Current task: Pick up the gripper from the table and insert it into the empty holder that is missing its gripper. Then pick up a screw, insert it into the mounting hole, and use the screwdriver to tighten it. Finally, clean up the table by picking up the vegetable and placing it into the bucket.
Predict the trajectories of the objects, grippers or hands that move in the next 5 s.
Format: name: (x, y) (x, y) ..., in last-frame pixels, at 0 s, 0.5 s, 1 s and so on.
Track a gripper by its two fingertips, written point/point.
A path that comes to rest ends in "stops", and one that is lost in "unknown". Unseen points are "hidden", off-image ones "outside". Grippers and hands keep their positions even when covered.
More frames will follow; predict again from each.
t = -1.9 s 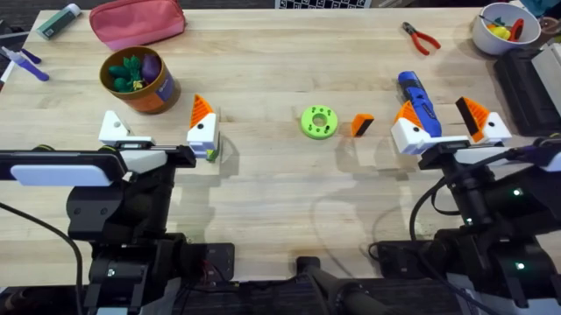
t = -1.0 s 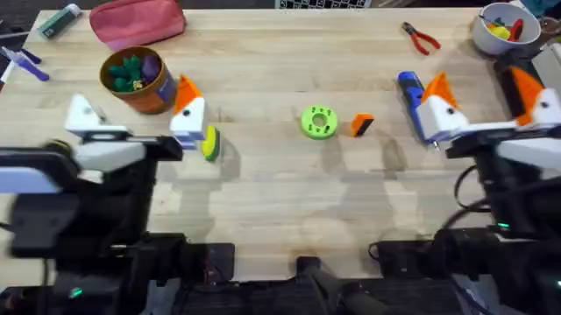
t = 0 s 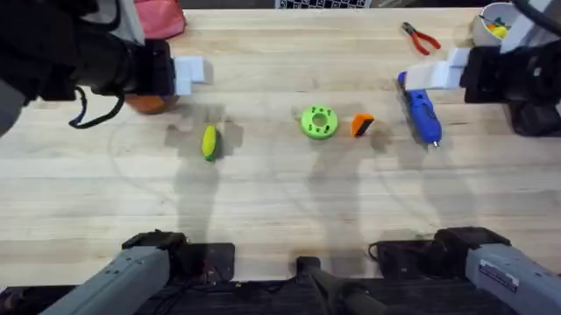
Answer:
left gripper: (123, 79)/(198, 76) (133, 98)/(205, 101) (153, 125)/(223, 136) (168, 133)/(231, 145) (175, 135)/(224, 148) (185, 136)/(217, 149) (187, 126)/(212, 139) (169, 109)/(216, 118) (143, 92)/(219, 93) (115, 71)/(209, 61) (97, 55)/(204, 39)

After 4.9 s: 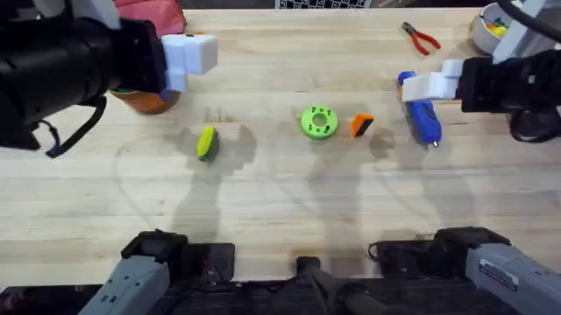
left gripper: (92, 54)/(201, 35) (116, 59)/(216, 54) (139, 64)/(232, 73) (164, 82)/(249, 101) (170, 92)/(254, 119) (195, 97)/(272, 140) (228, 124)/(286, 183) (244, 137)/(292, 205) (237, 130)/(290, 192) (231, 125)/(288, 181) (232, 126)/(289, 183)

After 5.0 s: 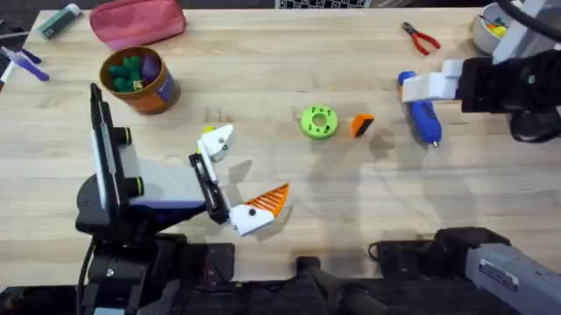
right gripper: (408, 94)/(479, 92) (408, 94)/(479, 92) (408, 94)/(479, 92) (408, 94)/(478, 93) (384, 111)/(449, 110) (358, 122)/(415, 119) (343, 125)/(396, 121) (344, 123)/(385, 122) (348, 123)/(379, 122) (351, 123)/(374, 122) (355, 123)/(369, 123)

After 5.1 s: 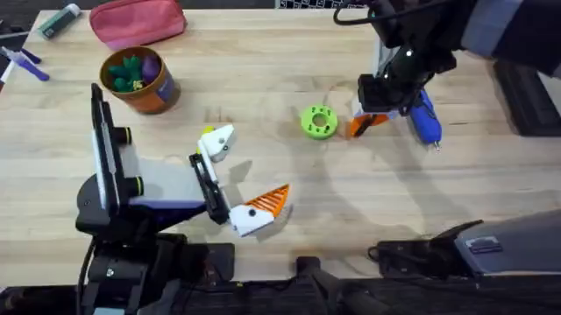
orange gripper finger with black pad: (361, 125) (365, 116) (351, 74) (315, 67) (305, 101) (300, 132) (274, 130) (262, 139) (257, 142) (253, 144) (250, 147)
right gripper: (357, 123)/(367, 123) (362, 116)/(372, 115) (354, 72)/(361, 77) (326, 72)/(330, 77) (316, 102)/(319, 110) (311, 129)/(315, 137) (289, 122)/(293, 130) (275, 129)/(280, 137) (271, 132)/(275, 140) (267, 133)/(272, 141) (264, 135)/(269, 143)

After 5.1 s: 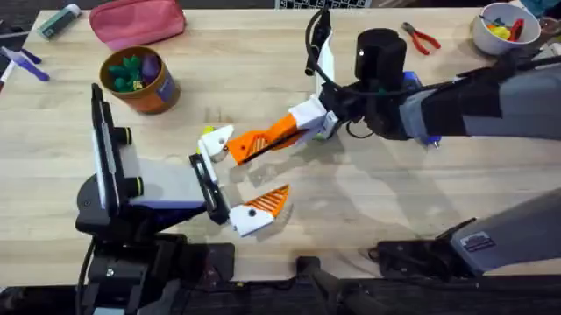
orange gripper finger with black pad: (250, 147) (249, 146) (248, 144) (241, 144) (236, 143) stops
left gripper: (232, 126)/(289, 184) (232, 126)/(289, 184) (232, 126)/(289, 184) (232, 126)/(289, 184) (232, 126)/(289, 183) (232, 126)/(288, 183) (231, 125)/(288, 182) (230, 124)/(287, 181) (230, 123)/(287, 179) (234, 125)/(287, 179) (253, 133)/(288, 181)
right gripper: (264, 136)/(268, 144) (263, 135)/(268, 142) (262, 134)/(266, 142) (254, 133)/(258, 142) (248, 132)/(252, 141) (245, 131)/(249, 140) (244, 131)/(249, 140) (243, 130)/(248, 139) (242, 129)/(246, 139) (243, 125)/(248, 137) (248, 105)/(259, 126)

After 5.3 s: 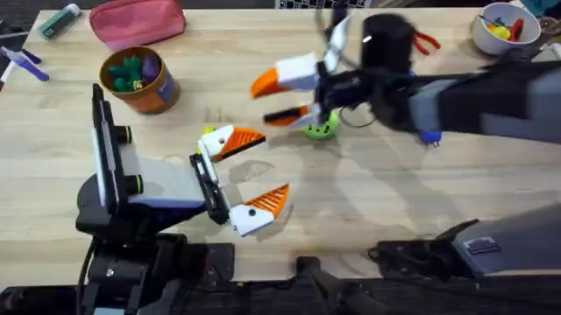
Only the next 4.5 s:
right gripper: (252, 93)/(265, 120) (297, 91)/(326, 107) (331, 96)/(373, 98) (320, 122)/(361, 106) (315, 131)/(346, 117) (310, 133)/(338, 123) (313, 133)/(335, 125) (316, 133)/(332, 128) (318, 131)/(325, 131) (318, 130)/(324, 130)

